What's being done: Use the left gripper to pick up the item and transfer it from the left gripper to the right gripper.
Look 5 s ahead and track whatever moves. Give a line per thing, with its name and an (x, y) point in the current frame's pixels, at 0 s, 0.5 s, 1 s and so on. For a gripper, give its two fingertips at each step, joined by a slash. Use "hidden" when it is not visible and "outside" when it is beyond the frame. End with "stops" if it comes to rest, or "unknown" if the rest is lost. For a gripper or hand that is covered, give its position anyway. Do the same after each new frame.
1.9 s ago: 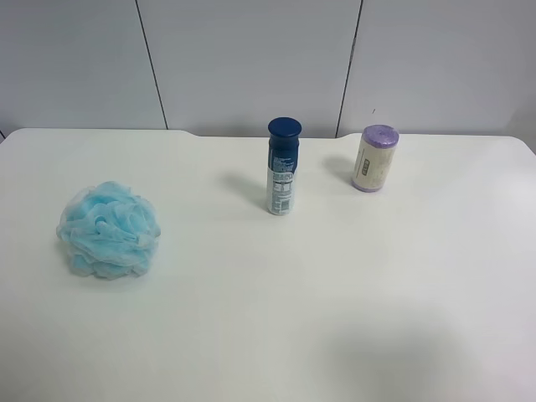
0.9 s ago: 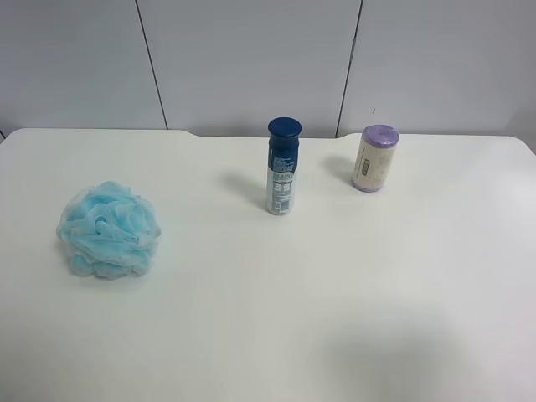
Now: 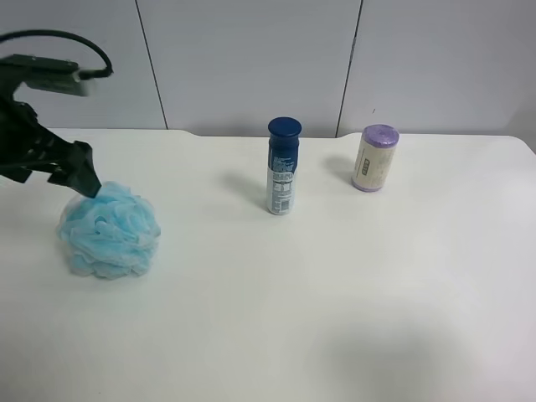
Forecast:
light blue mesh bath sponge: (109, 230) (108, 234) (107, 237) (87, 201) (79, 155) (93, 138) (114, 124) (168, 130) (279, 173) (295, 176) (304, 176)
left gripper: (94, 196)/(22, 182) (100, 208)/(56, 199) (106, 219)/(90, 217) (86, 180)/(77, 180) (70, 127)/(62, 131) (74, 103)/(67, 109) (86, 81)/(79, 88) (140, 88)/(132, 96) (255, 134)/(246, 142) (284, 141)/(275, 149) (304, 148)/(285, 157)
right gripper: outside outside outside outside outside outside outside (496, 190)/(534, 136) (410, 188)/(471, 131) (325, 216)/(372, 155) (276, 228)/(309, 177)

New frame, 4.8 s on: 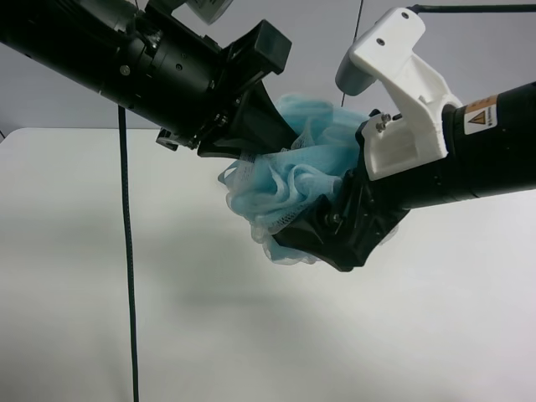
light blue mesh bath sponge: (305, 177) (303, 175) (302, 174) (298, 171) (294, 168) (294, 168) (294, 168) (295, 168) (312, 172) (393, 185) (433, 196)
left gripper: (301, 145)/(292, 153) (308, 156)/(270, 164) (315, 167)/(248, 174) (227, 146)/(160, 151) (141, 120)/(84, 123) outside outside outside outside outside outside
right gripper: (273, 230)/(310, 173) (281, 224)/(306, 185) (289, 217)/(302, 198) (291, 212)/(299, 201) (291, 209)/(298, 199) (290, 210)/(298, 199) (290, 210)/(297, 199) (290, 210)/(297, 199) (301, 211)/(308, 201) (377, 215)/(386, 208) (414, 218)/(424, 213)

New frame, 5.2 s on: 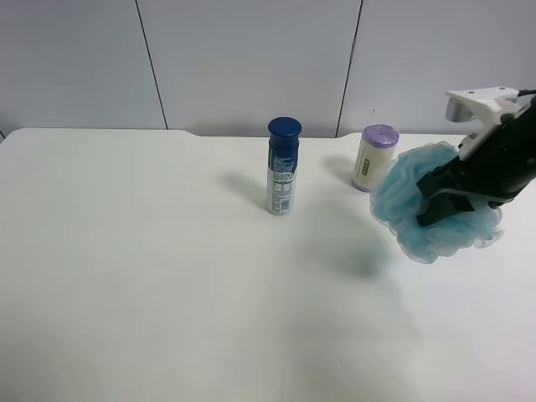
light blue mesh bath sponge: (435, 202) (410, 237) (408, 252) stops
right gripper: (418, 221)/(428, 217) (394, 253)/(414, 248) (387, 259)/(444, 248) (414, 228)/(478, 213) outside outside outside outside outside outside outside

